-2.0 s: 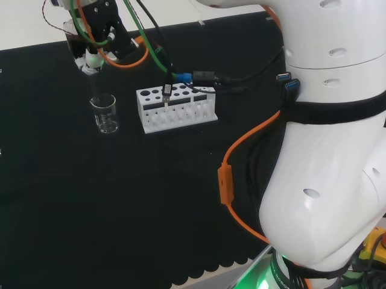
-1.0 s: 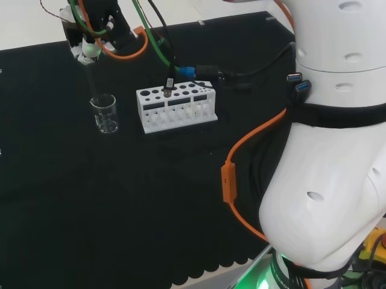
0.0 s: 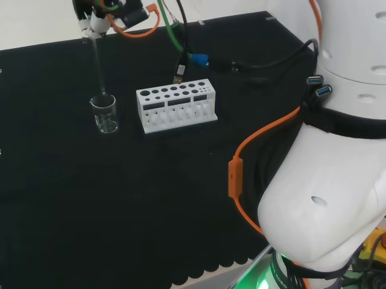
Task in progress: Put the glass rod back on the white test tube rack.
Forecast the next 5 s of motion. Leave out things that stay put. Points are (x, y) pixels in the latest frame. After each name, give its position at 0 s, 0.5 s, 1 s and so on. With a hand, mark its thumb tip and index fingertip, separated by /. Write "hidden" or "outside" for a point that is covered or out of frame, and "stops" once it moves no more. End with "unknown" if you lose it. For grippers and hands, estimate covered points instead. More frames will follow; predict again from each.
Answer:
clear glass rod: (97, 58) (119, 51) (141, 45) (160, 38) (175, 30) (179, 30) (170, 39) (178, 32) (188, 26) (208, 26) (204, 31)
five-fingered robot hand: (93, 36)/(86, 29) (117, 29)/(109, 22) (140, 22)/(133, 15) (160, 15)/(154, 9) (175, 7)/(170, 3) (179, 8)/(174, 4) (170, 17)/(164, 10) (178, 10)/(173, 5) (188, 4)/(185, 0) (210, 4)/(206, 0) (205, 9)/(201, 3)

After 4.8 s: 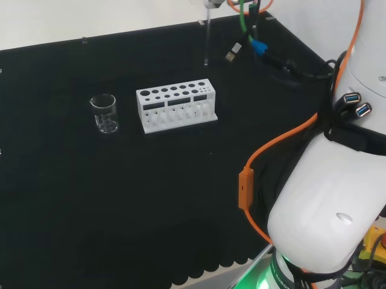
clear glass rod: (208, 28) (197, 36) (198, 38) (200, 39) (203, 41) (190, 44) (187, 46) (186, 46) (188, 46) (192, 46) (196, 45)
five-fingered robot hand: (210, 5)/(206, 0) (198, 13)/(194, 7) (199, 15)/(194, 9) (201, 17)/(195, 11) (204, 19)/(199, 13) (191, 23)/(185, 17) (188, 27)/(183, 20) (186, 27)/(181, 20) (189, 26)/(183, 19) (193, 25)/(188, 18) (196, 24)/(191, 18)

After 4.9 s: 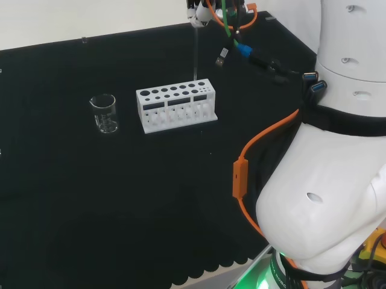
clear glass rod: (196, 45) (195, 46) (195, 47) (194, 49) (192, 55) (191, 60) (189, 67) (188, 71) stops
five-fingered robot hand: (197, 24)/(191, 17) (196, 25)/(190, 18) (195, 26)/(189, 19) (194, 28)/(188, 21) (192, 34)/(187, 27) (191, 39)/(185, 33) (189, 46)/(183, 39) (187, 51)/(181, 44) (189, 50)/(183, 44) (192, 51)/(184, 37) (193, 52)/(182, 22)

